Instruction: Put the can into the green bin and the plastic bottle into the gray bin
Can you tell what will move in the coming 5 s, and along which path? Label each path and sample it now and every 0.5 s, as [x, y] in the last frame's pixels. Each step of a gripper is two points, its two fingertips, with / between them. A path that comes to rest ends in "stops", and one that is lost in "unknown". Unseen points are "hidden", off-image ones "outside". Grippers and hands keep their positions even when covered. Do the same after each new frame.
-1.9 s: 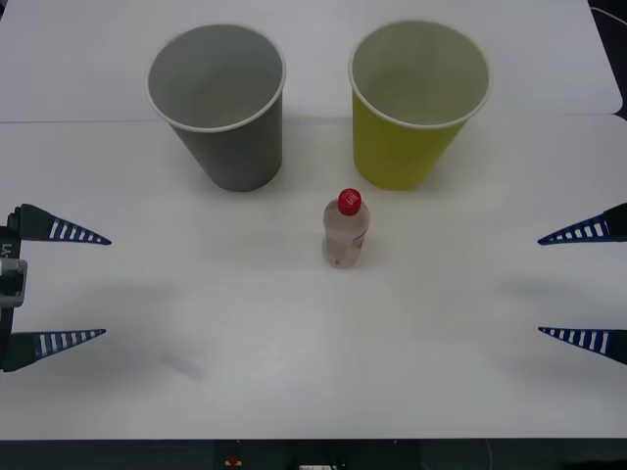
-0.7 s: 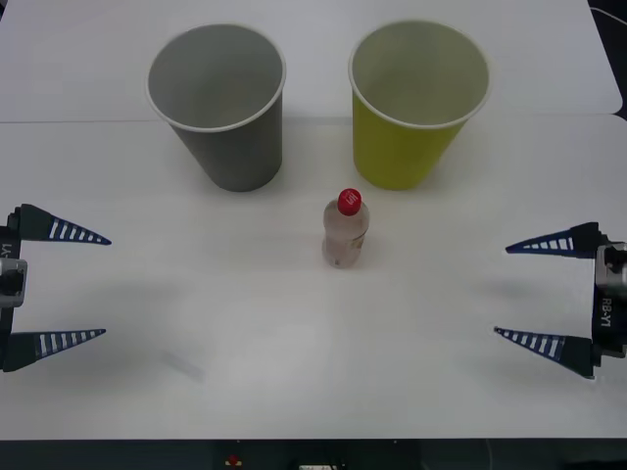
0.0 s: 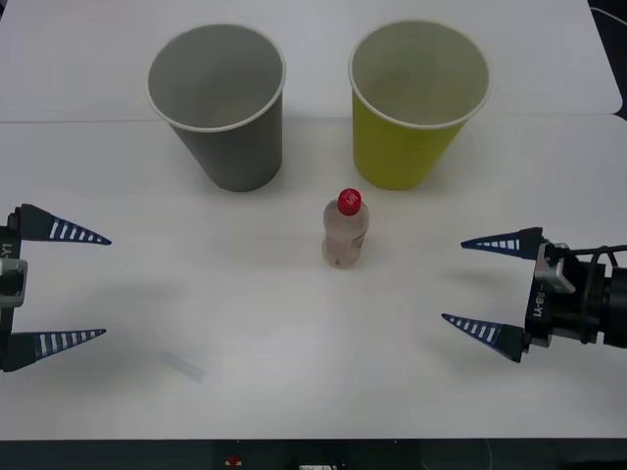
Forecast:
clear plastic bottle with red cap: [346, 231] [346, 231] [346, 231] [346, 231] [346, 231] [346, 231] [347, 229] [356, 226] [366, 223] [367, 205] [363, 178]
robot's right gripper: [446, 313]/[463, 248] [401, 308]/[425, 249] [370, 294]/[399, 241] [342, 275]/[374, 228] [321, 261]/[354, 217] [316, 254]/[348, 212] [329, 239]/[337, 227] [337, 240]/[344, 228] [351, 242]/[357, 229] [353, 232]/[361, 218] [351, 212]/[359, 198]

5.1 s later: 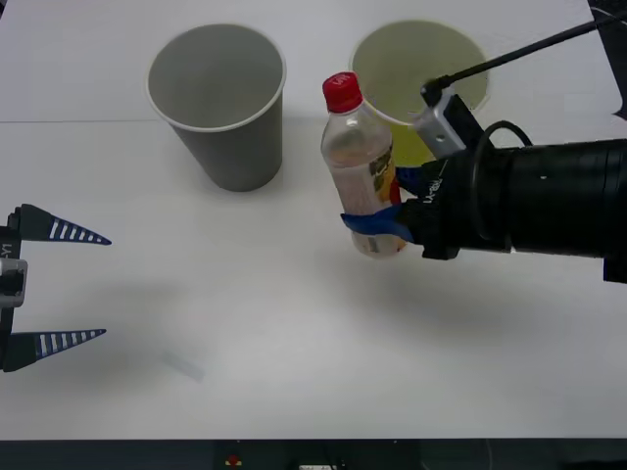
clear plastic bottle with red cap: [362, 170] [342, 109] [297, 46] [261, 25] [232, 26] [212, 54] [213, 101] [230, 105] stops
robot's right gripper: [348, 200]/[357, 186] [331, 142]/[340, 128] [286, 65]/[296, 53] [248, 30]/[259, 21] [216, 46]/[227, 36] [207, 56]/[221, 42] [197, 66]/[242, 23] [271, 81]/[305, 31] [356, 139]/[374, 73] [453, 190]/[455, 109] [521, 246]/[518, 161]

